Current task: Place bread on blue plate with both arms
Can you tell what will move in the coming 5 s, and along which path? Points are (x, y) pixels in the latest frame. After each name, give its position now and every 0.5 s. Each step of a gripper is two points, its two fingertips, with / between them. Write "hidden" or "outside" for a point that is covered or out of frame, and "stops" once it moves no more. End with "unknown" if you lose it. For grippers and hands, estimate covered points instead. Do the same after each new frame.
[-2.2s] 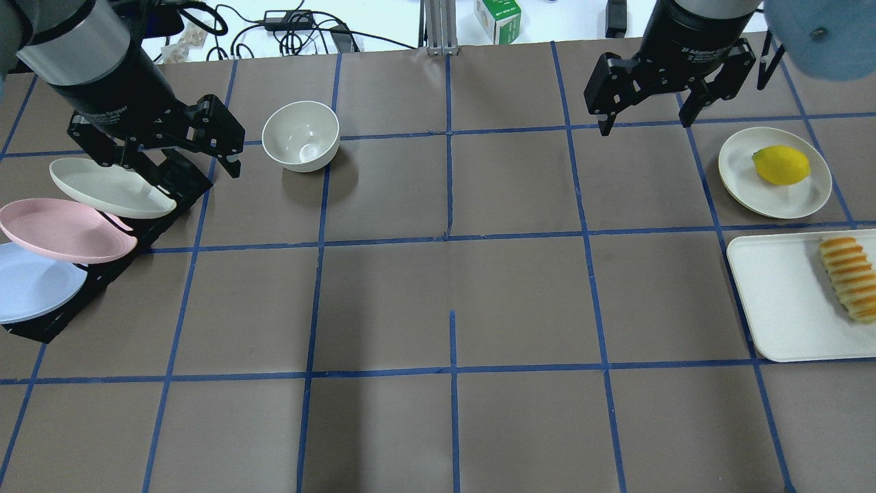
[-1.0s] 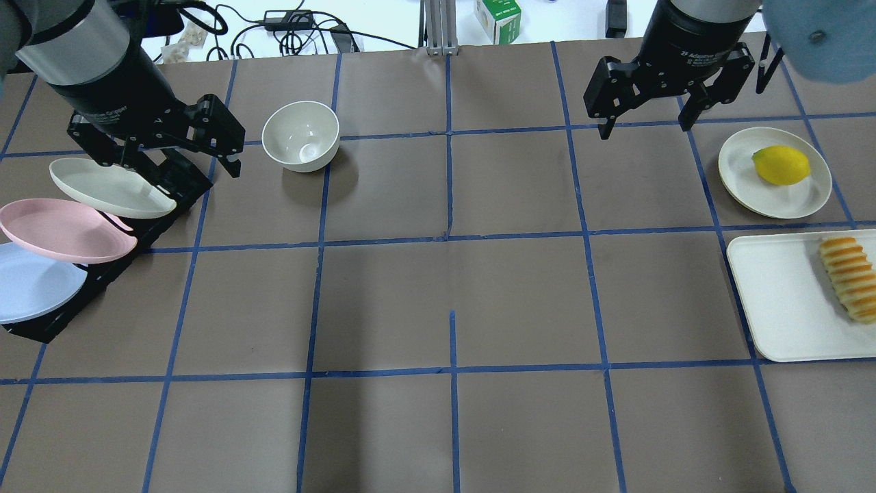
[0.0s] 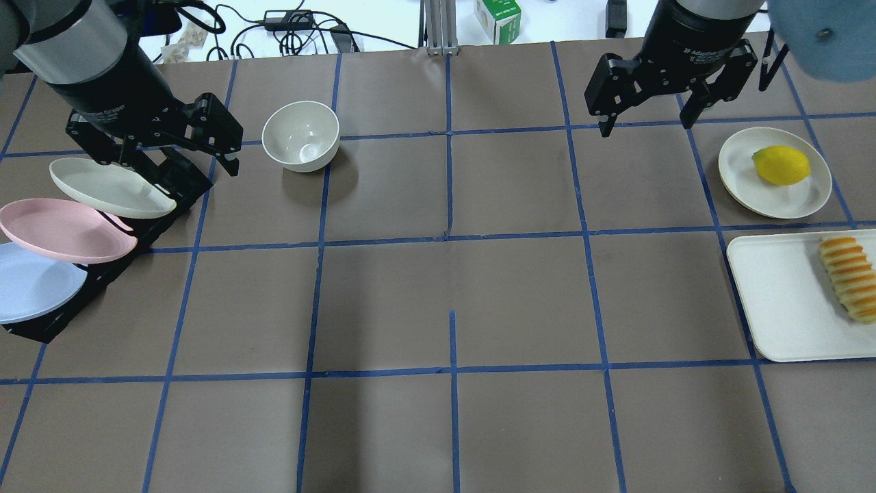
robot's left gripper: (159, 178)/(233, 171) (159, 178)/(233, 171) (154, 177)/(228, 170) (76, 170)/(149, 157) outside/(15, 180) outside outside outside outside outside outside
robot's right gripper: (605, 131)/(680, 124) (605, 131)/(680, 124) (605, 132)/(680, 125) (613, 135)/(687, 127) (697, 150)/(767, 135) (810, 197)/(875, 184) outside (870, 268)/outside (852, 273)/outside (838, 275)/outside (832, 276)/outside

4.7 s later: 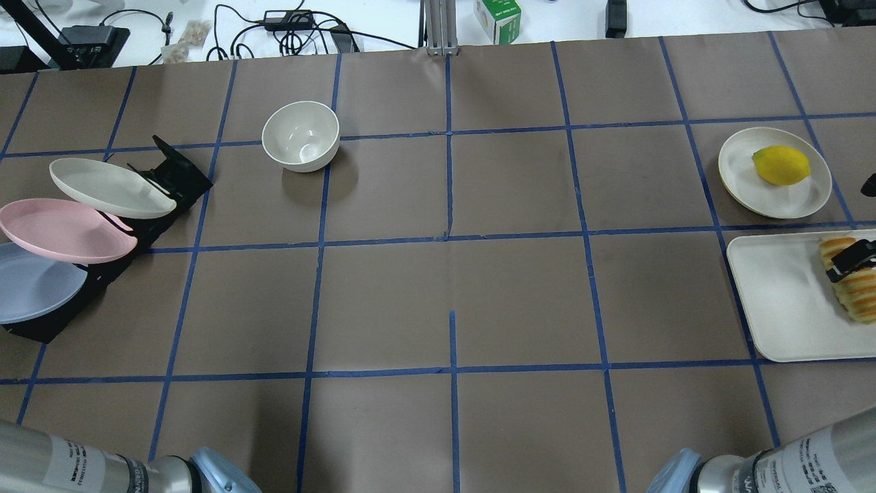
blue plate: (20, 282) (19, 283) (16, 292) (7, 292) (0, 291) (3, 286) (35, 233) (91, 178) (258, 157) (394, 173) (434, 206)
striped bread loaf: (851, 278) (851, 278) (852, 278) (854, 277) (856, 276) (859, 271) (859, 258) (857, 244) (844, 226) (818, 210) (760, 204)
robot's left gripper: outside outside outside outside outside outside outside (2, 185)/(2, 185) (214, 158)/(214, 158) (346, 198)/(346, 198) (391, 233)/(391, 233)
robot's right gripper: (834, 277)/outside (832, 276)/outside (833, 276)/outside (835, 277)/(874, 271) (849, 275)/(860, 274) (855, 270)/(861, 269) (860, 257)/(866, 256) (853, 241)/(860, 240) (848, 219)/(855, 218) (807, 206)/(814, 205) (746, 199)/(753, 198)

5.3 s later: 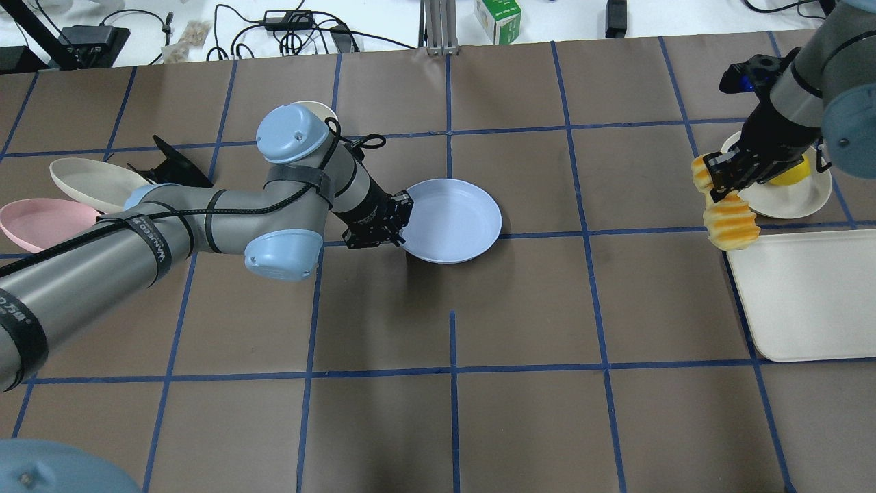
striped bread loaf: (725, 201) (651, 202) (577, 203) (503, 204) (453, 219) (463, 229) stops
robot's left gripper: (400, 242)/(400, 242) (404, 249)/(404, 249) (380, 228)/(412, 203) (306, 168)/(352, 139) (204, 151)/(265, 135) (198, 161)/(264, 145) (188, 196)/(257, 184) (181, 196)/(251, 191) stops
robot's right gripper: (715, 198)/(722, 197) (664, 189)/(670, 189) (579, 187)/(586, 187) (501, 183)/(507, 184) (448, 203)/(454, 204) (441, 214)/(466, 216) (456, 163)/(507, 163) (540, 108)/(605, 99) (586, 127)/(659, 116) (600, 162)/(671, 155) (635, 147)/(709, 143)

